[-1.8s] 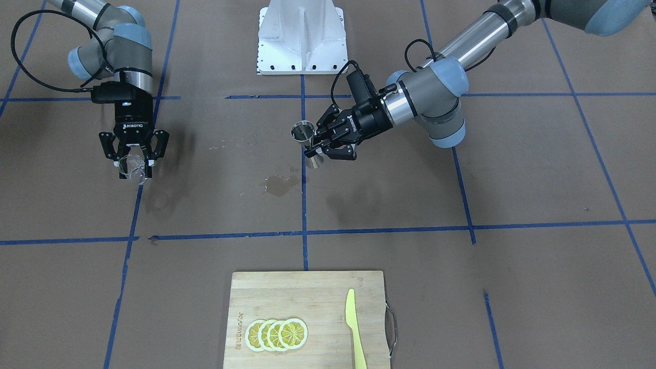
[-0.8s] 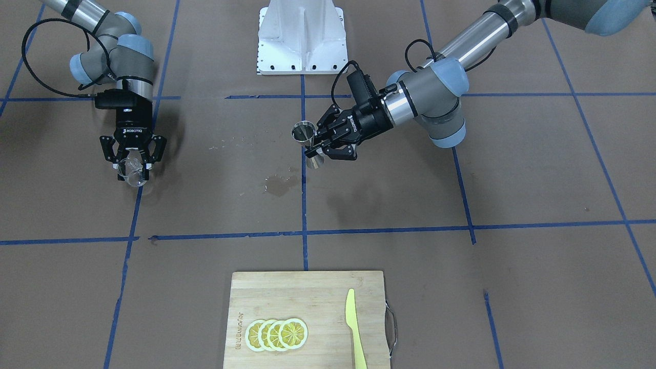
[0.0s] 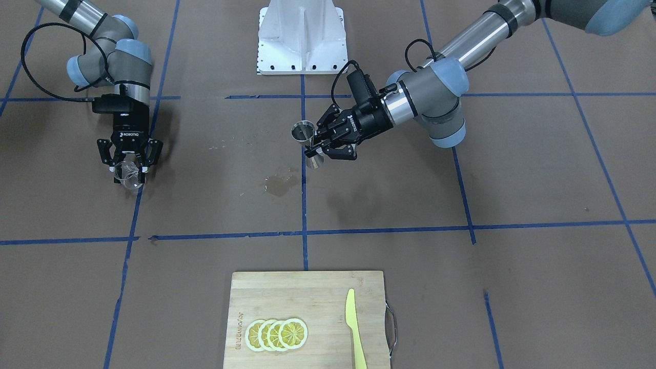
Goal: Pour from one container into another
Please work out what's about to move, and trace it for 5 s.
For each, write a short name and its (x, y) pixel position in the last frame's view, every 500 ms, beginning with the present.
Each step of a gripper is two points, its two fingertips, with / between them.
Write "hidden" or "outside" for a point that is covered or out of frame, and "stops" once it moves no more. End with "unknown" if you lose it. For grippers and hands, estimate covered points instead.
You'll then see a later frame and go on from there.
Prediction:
robot's right gripper: (139, 184)/(119, 184) (138, 185)/(118, 185) (137, 185)/(117, 185) (141, 184)/(113, 183) (147, 181)/(109, 180) (149, 179)/(112, 179) (153, 179)/(116, 179) (151, 179)/(114, 179) (140, 177)/(101, 177) (146, 167)/(106, 168) (142, 162)/(101, 164)

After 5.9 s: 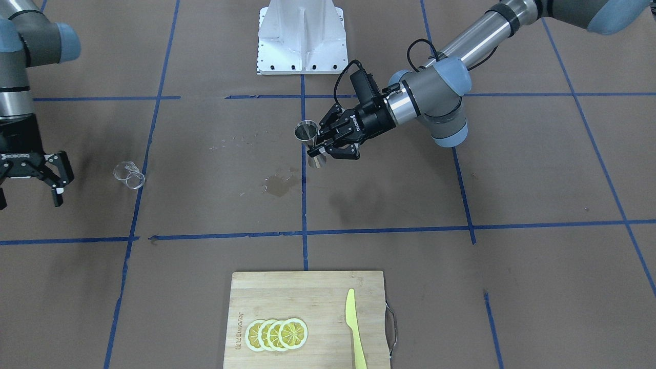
steel double-cone jigger: (311, 144) (311, 143) (311, 142) (325, 142) (355, 143) (385, 144) (421, 145) (468, 146) (515, 147) (529, 148) (538, 149)
robot's left gripper: (309, 154)/(307, 147) (309, 154)/(307, 147) (309, 153)/(307, 146) (310, 153)/(308, 146) (321, 156)/(318, 148) (365, 158)/(360, 150) (422, 154)/(416, 147) (489, 161)/(479, 155) (520, 162)/(509, 159) (515, 154)/(505, 151) (534, 159)/(524, 158)
robot's right gripper: (54, 205)/(2, 208) outside outside outside outside outside outside outside outside outside outside

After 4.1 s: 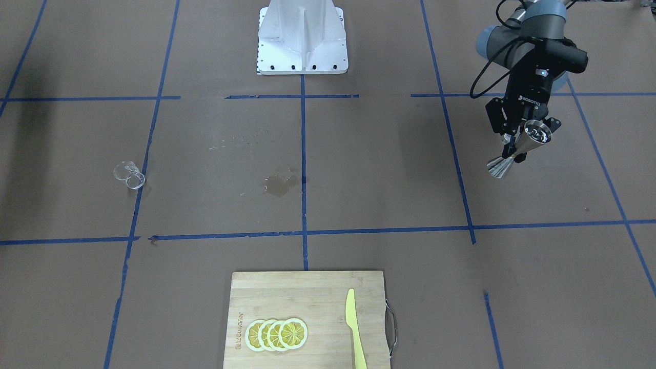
steel double-cone jigger: (521, 148) (530, 148) (539, 149) (537, 151) (522, 154) (511, 153) (500, 150) (488, 147) (481, 145) (477, 144) (476, 144)
robot's left gripper: (518, 161)/(508, 157) (516, 154)/(506, 151) (537, 160)/(527, 158) (543, 161)/(533, 161) (521, 164)/(512, 163) (514, 164)/(506, 163) (498, 159)/(490, 158) (487, 156)/(479, 154) (480, 154)/(472, 152) stops

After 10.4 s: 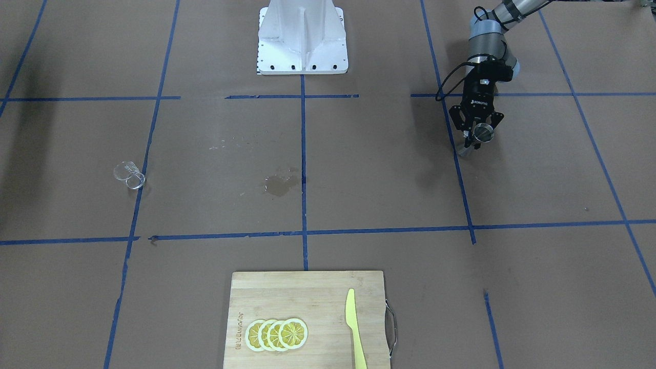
robot's left gripper: (476, 149)/(469, 148) (476, 149)/(468, 148) (479, 149)/(471, 148) (487, 150)/(479, 149) (484, 150)/(476, 149) (482, 151)/(472, 150) (483, 151)/(471, 150) (484, 151)/(469, 149) (491, 149)/(463, 146) (497, 145)/(463, 139) (508, 134)/(472, 127)

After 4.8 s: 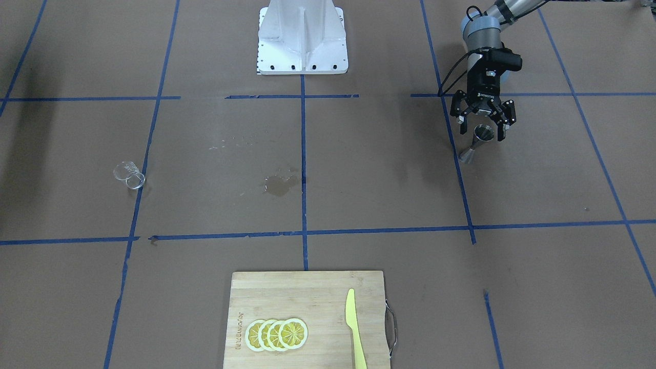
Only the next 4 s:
robot's left gripper: (501, 140)/(466, 134) (517, 128)/(479, 119) (564, 134)/(518, 124) (626, 173)/(574, 162) outside/(650, 181) outside outside outside outside

